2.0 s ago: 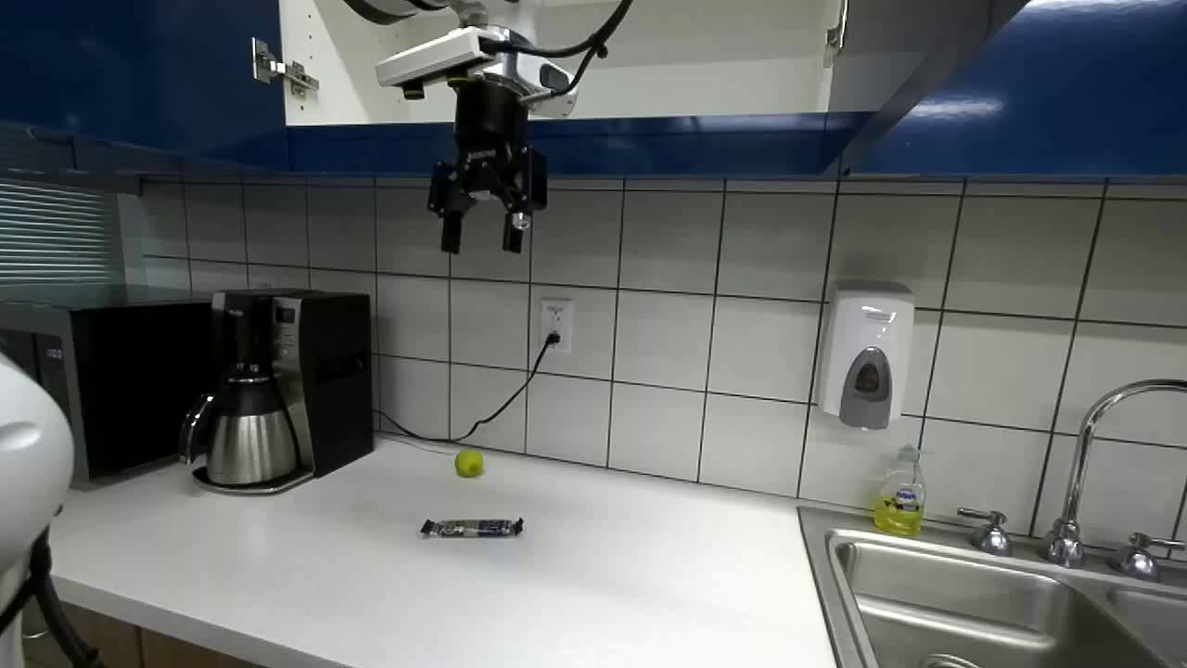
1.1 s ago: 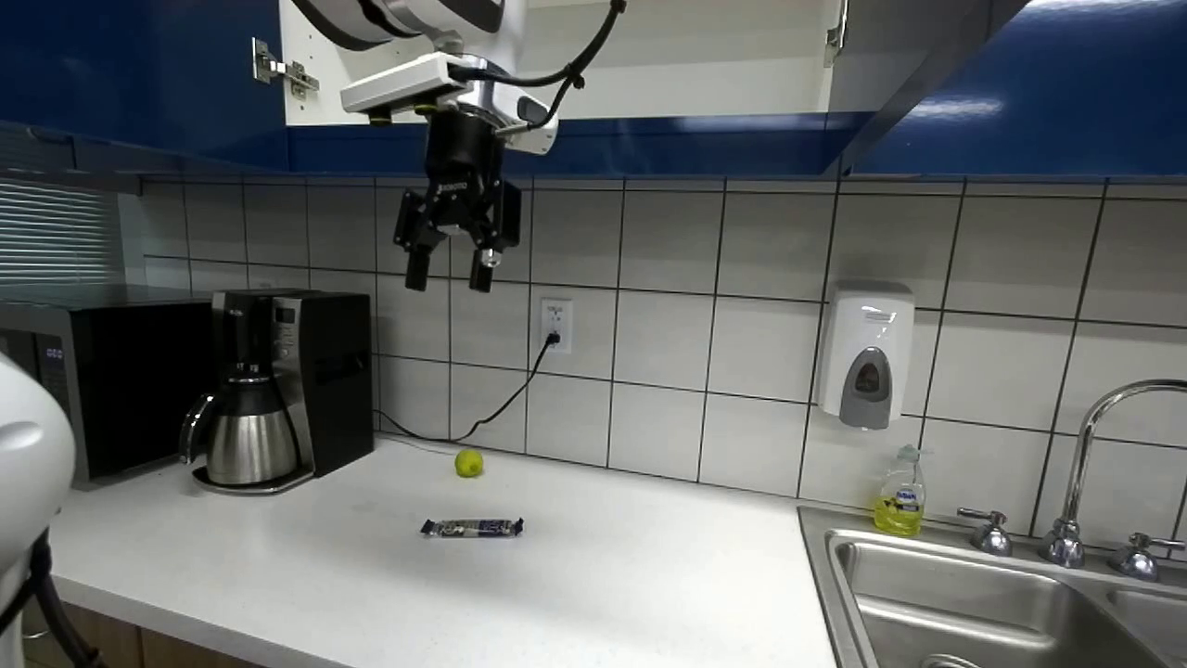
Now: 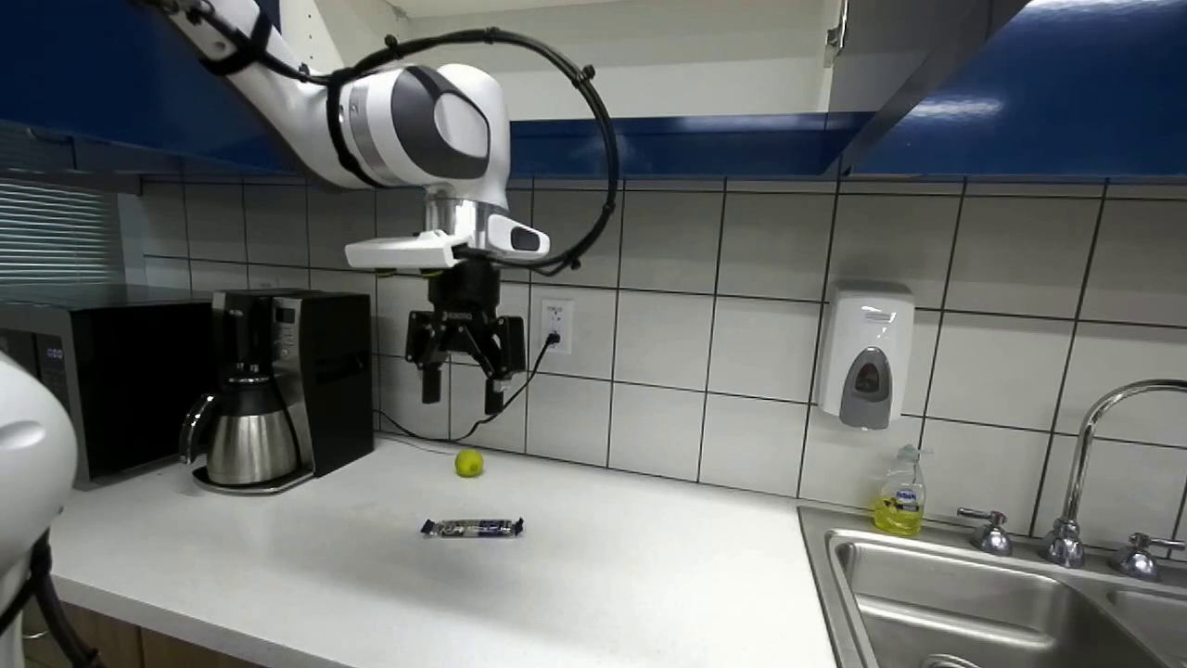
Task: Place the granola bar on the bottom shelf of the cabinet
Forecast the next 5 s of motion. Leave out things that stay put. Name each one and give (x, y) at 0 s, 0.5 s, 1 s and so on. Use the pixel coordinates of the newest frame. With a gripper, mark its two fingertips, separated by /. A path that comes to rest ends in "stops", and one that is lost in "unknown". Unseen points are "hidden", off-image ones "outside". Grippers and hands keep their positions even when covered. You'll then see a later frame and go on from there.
gripper: (495, 411)/(434, 402) (496, 462)/(441, 452) (504, 490)/(453, 481) (505, 512)/(456, 504) (502, 522)/(454, 515) (502, 523)/(454, 516) (500, 524)/(454, 515) (499, 522)/(465, 506) (500, 520)/(478, 502) (487, 532)/(471, 512) (483, 540)/(470, 519)

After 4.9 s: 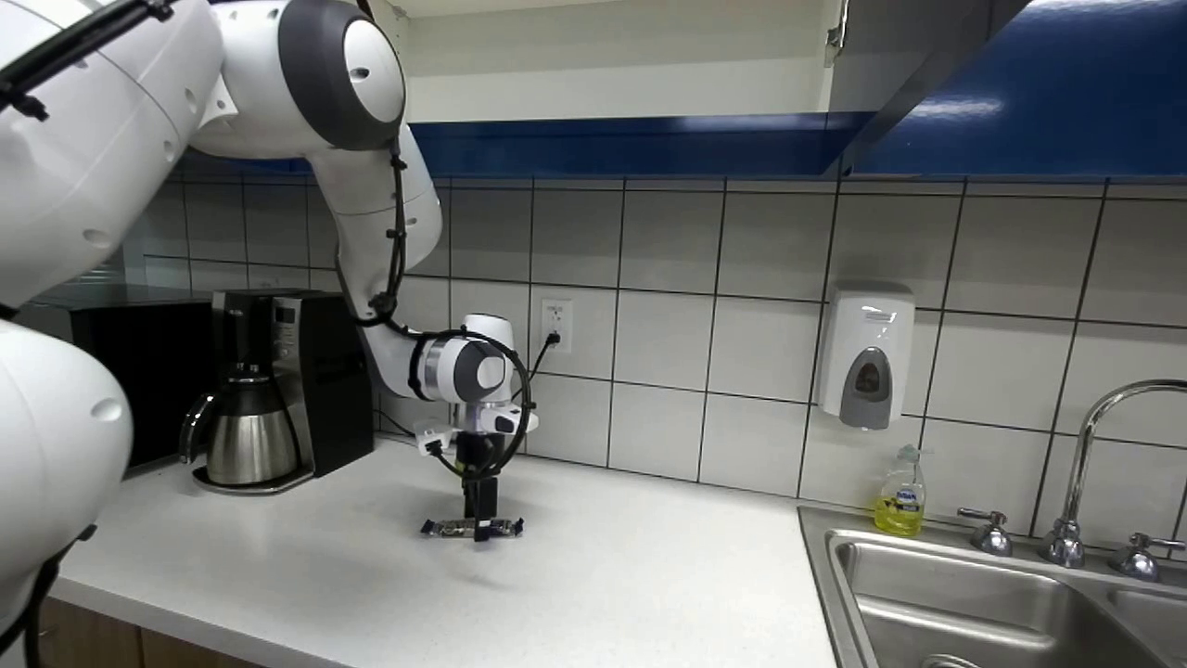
granola bar in dark wrapper: (473, 529) (473, 529) (473, 529) (473, 531) (475, 531) (477, 524) (477, 499) (467, 501) (470, 501) (458, 501) (438, 475)
gripper: (483, 540)/(470, 519) (482, 541)/(472, 520) (482, 543)/(474, 521) (481, 540)/(477, 529) (481, 539)/(478, 531) (484, 532)/(480, 524) (484, 508)/(480, 500) (474, 508)/(463, 503) (483, 509)/(468, 507) (473, 505)/(457, 504) (440, 510)/(422, 508)

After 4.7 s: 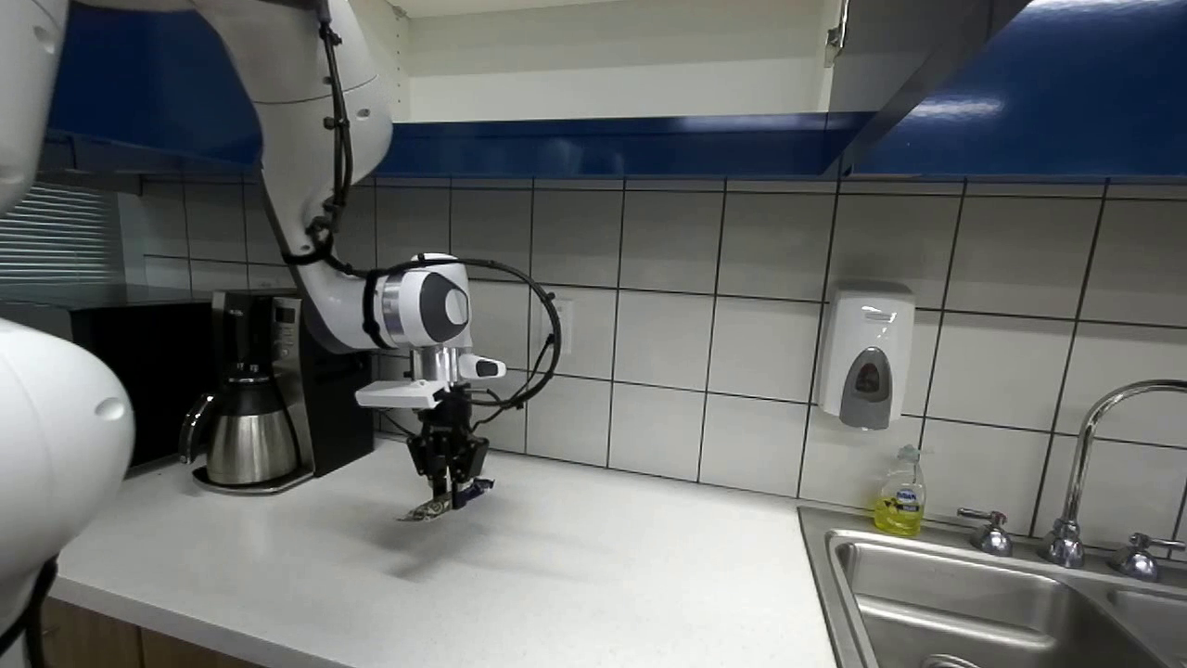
granola bar in dark wrapper: (449, 501) (429, 452) (408, 404) (389, 353) (381, 284) (374, 216) (370, 153) (388, 129) (406, 105) (425, 96) (445, 102)
gripper: (460, 507)/(443, 505) (421, 508)/(402, 506) (405, 448)/(385, 447) (405, 357)/(386, 357) (398, 275)/(378, 275) (387, 212)/(368, 214) (386, 152)/(367, 154) (401, 119)/(382, 121) (417, 99)/(400, 101) (444, 102)/(428, 104) (461, 109)/(445, 111)

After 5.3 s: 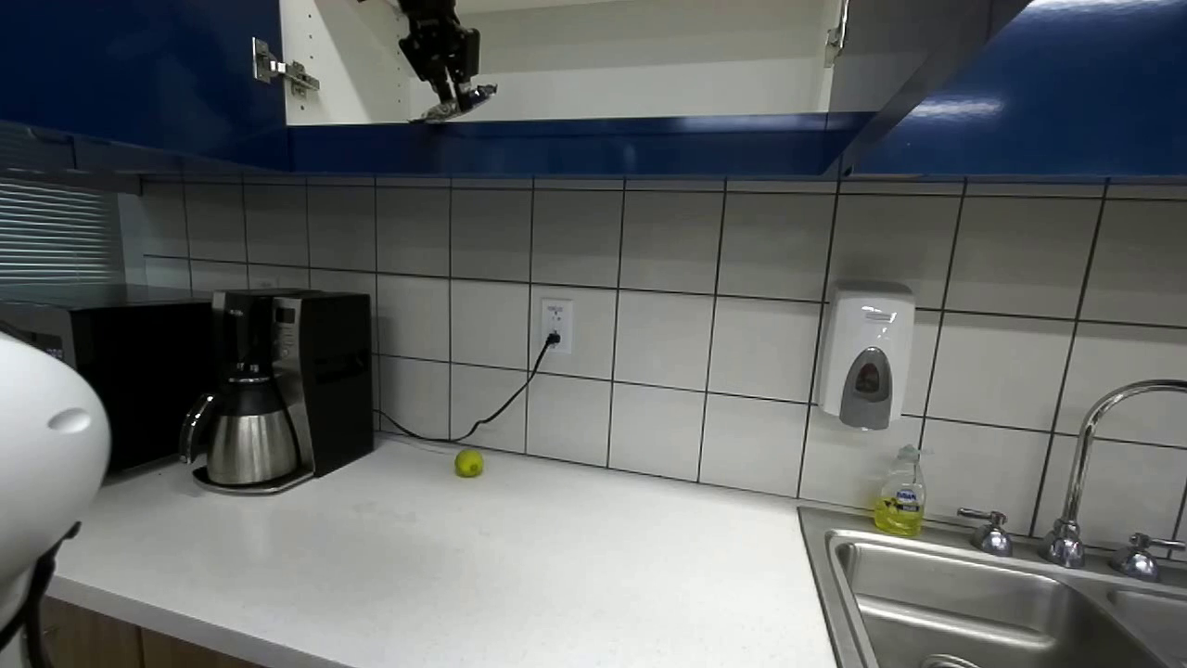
gripper: (469, 110)/(453, 111) (482, 114)/(467, 115) (498, 129)/(472, 130) (507, 114)/(467, 115) (505, 95)/(464, 97) (494, 86)/(451, 89) (474, 83)/(427, 88) (456, 142)/(406, 144) (445, 286)/(393, 280) (432, 403)/(372, 397) (415, 482)/(351, 474)

